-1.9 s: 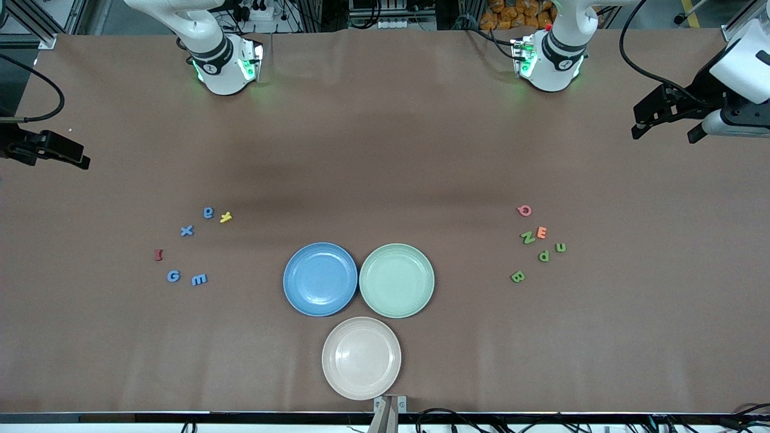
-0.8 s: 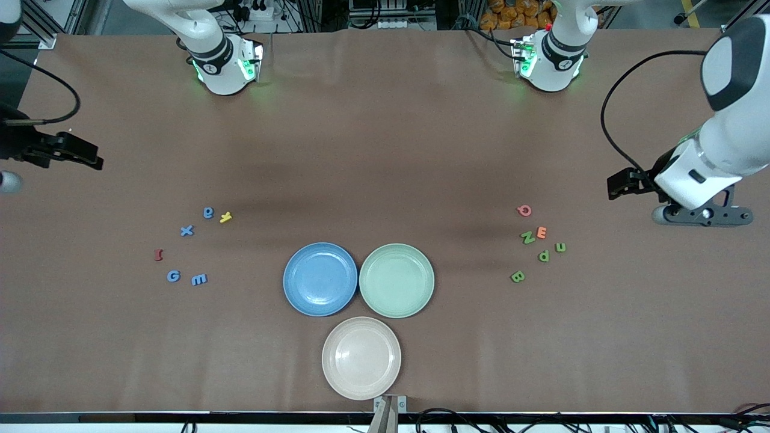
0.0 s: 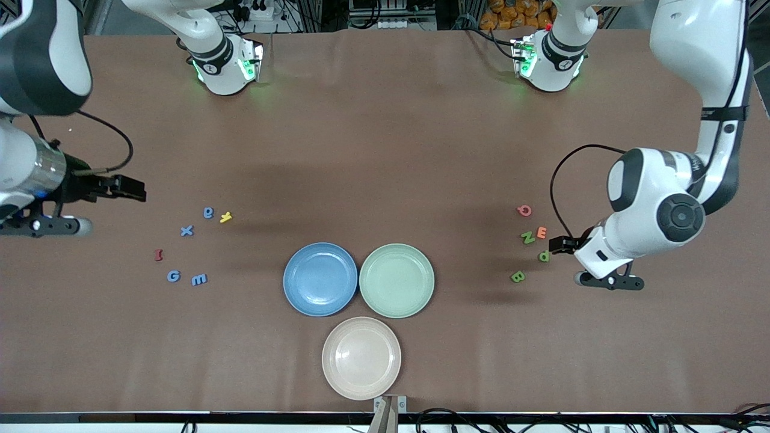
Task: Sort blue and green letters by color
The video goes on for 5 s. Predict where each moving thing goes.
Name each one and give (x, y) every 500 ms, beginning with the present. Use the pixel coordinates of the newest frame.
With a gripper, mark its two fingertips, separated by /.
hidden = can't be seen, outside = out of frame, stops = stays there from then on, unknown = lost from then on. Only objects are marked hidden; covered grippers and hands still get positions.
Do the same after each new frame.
green letter P: (544, 256) (544, 256) hidden hidden hidden hidden (544, 256) (544, 256) (544, 256) (537, 263) (511, 269)
robot's left gripper: (555, 252)/(591, 255) (543, 254)/(577, 258) (535, 261)/(567, 264) (534, 261)/(566, 264) (533, 261)/(565, 263) (528, 257)/(560, 259) (529, 255)/(560, 257) (531, 255)/(559, 257) (539, 258)/(549, 259) (545, 268)/(554, 268) (505, 271)/(515, 270)
robot's right gripper: (99, 198)/(144, 197) (122, 234)/(162, 235) (148, 243)/(182, 246) (156, 249)/(183, 263) (181, 248)/(194, 277) (180, 246)/(192, 277) (176, 252)/(183, 285) (172, 266)/(172, 299) (179, 271)/(179, 303) (186, 272)/(185, 304) (191, 270)/(189, 301)

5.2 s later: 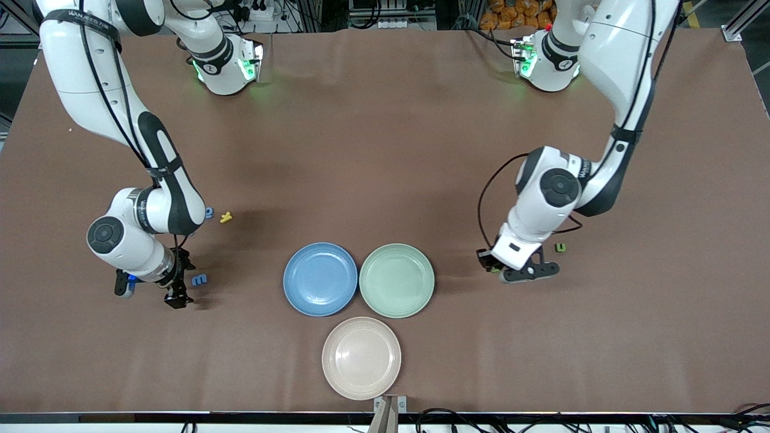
green letter P: (494, 268) (444, 264) (410, 273) (401, 301) stops
blue letter E: (199, 279) (199, 279) (199, 279) (199, 279) (199, 279) (199, 279) (199, 278) (201, 274) (205, 279) (232, 280) (291, 269)
robot's left gripper: (487, 269)/(496, 268) (434, 259)/(443, 257) (406, 274)/(416, 270) (406, 283)/(434, 272) (457, 280)/(488, 271) (511, 257)/(543, 254) (538, 242)/(570, 242) (547, 244)/(579, 242) (545, 244)/(576, 241) (545, 252)/(576, 250) (553, 253)/(584, 251)
robot's right gripper: (192, 270)/(190, 300) (195, 269)/(193, 299) (203, 268)/(202, 296) (203, 270)/(203, 293) (200, 270)/(201, 293) (198, 272)/(199, 289) (196, 276)/(197, 284) (198, 272)/(200, 281) (198, 279)/(203, 287) (222, 284)/(230, 289) (280, 273)/(289, 275)

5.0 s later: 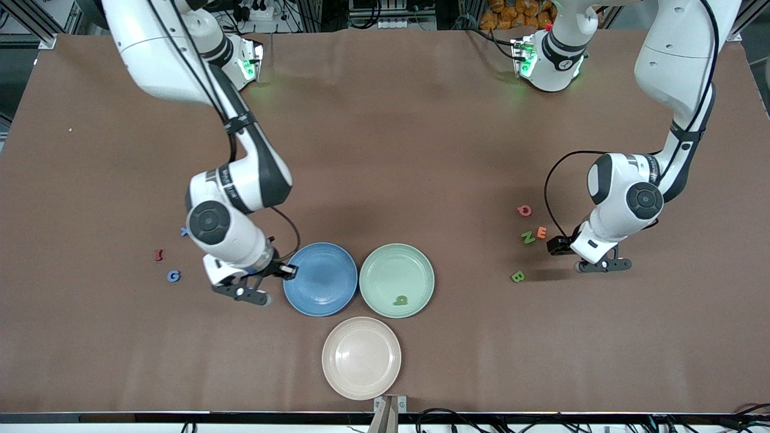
blue letter E: (290, 269) (322, 264) (321, 271) stops
robot's left gripper: (553, 253)/(584, 251) (550, 252)/(581, 250) (549, 251)/(579, 249) (547, 252)/(578, 250) (548, 250)/(578, 249) (548, 250)/(577, 248) (557, 252)/(568, 251) (555, 254)/(564, 253) (545, 264)/(553, 263) (532, 272)/(540, 270) (503, 280)/(510, 277)
robot's right gripper: (278, 274)/(287, 276) (309, 272)/(319, 274) (301, 275)/(330, 277) (268, 289)/(302, 286) (213, 296)/(247, 289) (167, 297)/(202, 287) (141, 288)/(175, 278) (155, 282)/(186, 273) (154, 279)/(185, 269) (163, 276)/(184, 269) (169, 275)/(180, 271)

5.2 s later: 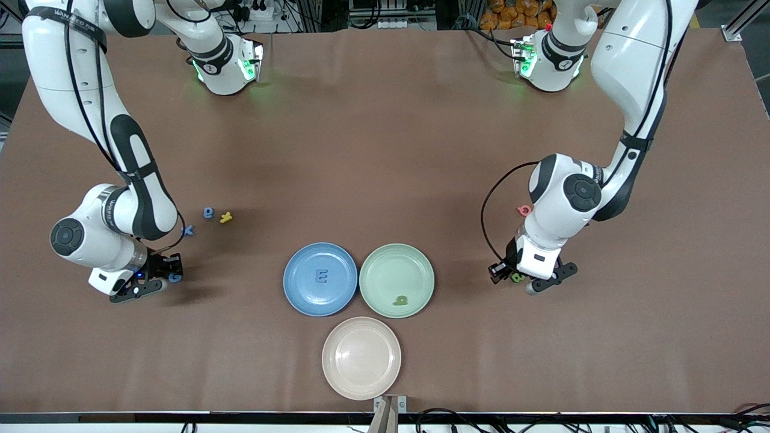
blue letter G: (174, 277) (186, 282) (230, 281) (279, 276) (315, 270) (324, 272) stops
robot's left gripper: (494, 282)/(501, 278) (458, 280)/(465, 276) (426, 276)/(434, 272) (409, 275)/(423, 267) (442, 298)/(467, 281) (474, 297)/(499, 280) (502, 295)/(528, 279) (504, 287)/(528, 269) stops
robot's right gripper: (170, 275)/(180, 272) (180, 280)/(191, 277) (225, 282)/(236, 282) (277, 272)/(288, 273) (311, 266)/(322, 267) (303, 266)/(331, 268) (259, 275)/(292, 270) (183, 275)/(218, 268) (138, 262)/(173, 258) (140, 245)/(172, 241) (147, 236)/(179, 233)

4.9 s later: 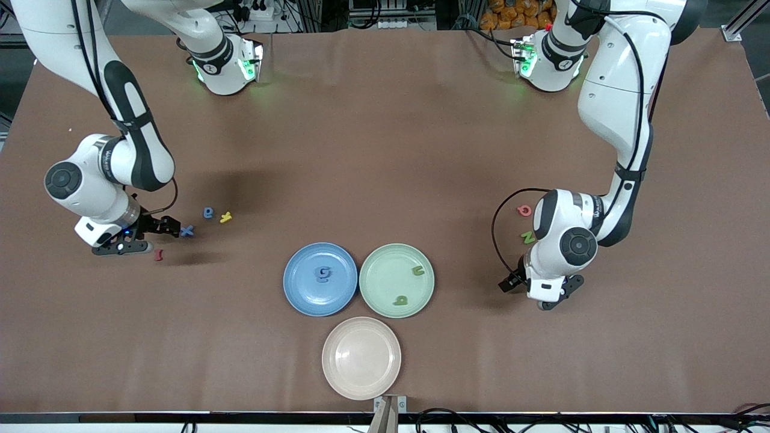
blue letter X: (186, 231) (186, 231) (186, 231) (186, 231) (187, 231) (188, 232) (189, 232) (190, 232) (197, 245) (225, 254) (267, 262)
robot's left gripper: (505, 285)/(528, 267) (512, 281)/(521, 274) (511, 284)/(520, 277) (490, 289)/(498, 282) (427, 284)/(437, 278) (387, 267)/(397, 261) (392, 277)/(416, 261) (431, 281)/(457, 265) (478, 263)/(502, 246) (499, 253)/(524, 238) (508, 247)/(533, 234)
robot's right gripper: (145, 237)/(177, 234) (154, 232)/(184, 230) (163, 231)/(194, 230) (165, 231)/(195, 229) (169, 231)/(196, 230) (178, 232)/(194, 232) (185, 234)/(199, 235) (188, 233)/(199, 234) (190, 246)/(201, 247) (222, 256)/(234, 257) (262, 264)/(274, 266)

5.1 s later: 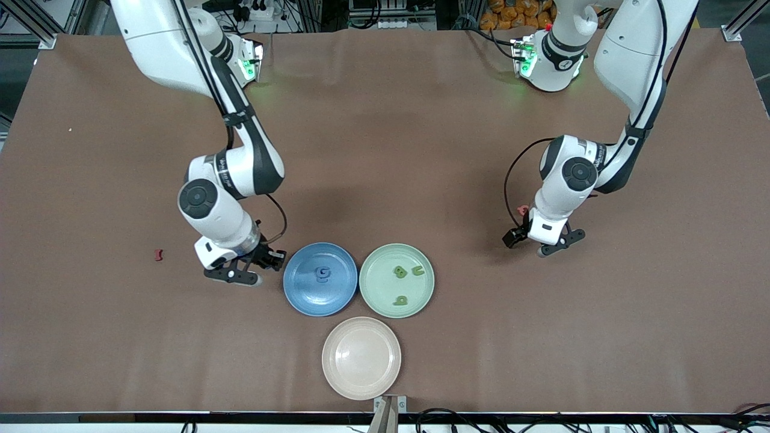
blue letter X: (273, 263) (301, 269) (308, 276) stops
robot's left gripper: (510, 246)/(535, 234) (513, 244)/(539, 233) (517, 247)/(540, 233) (521, 250)/(538, 230) (532, 250)/(550, 228) (540, 253)/(555, 229) (520, 249)/(536, 225) (524, 251)/(539, 227) (525, 251)/(540, 228) (529, 246)/(534, 237) (531, 245)/(533, 243)
robot's right gripper: (267, 266)/(278, 267) (294, 271)/(305, 272) (289, 270)/(315, 272) (277, 271)/(309, 272) (227, 268)/(261, 265) (185, 262)/(221, 256) (179, 252)/(213, 245) (179, 237)/(211, 231) (179, 224)/(210, 218) (182, 217)/(212, 211) (188, 213)/(217, 207)

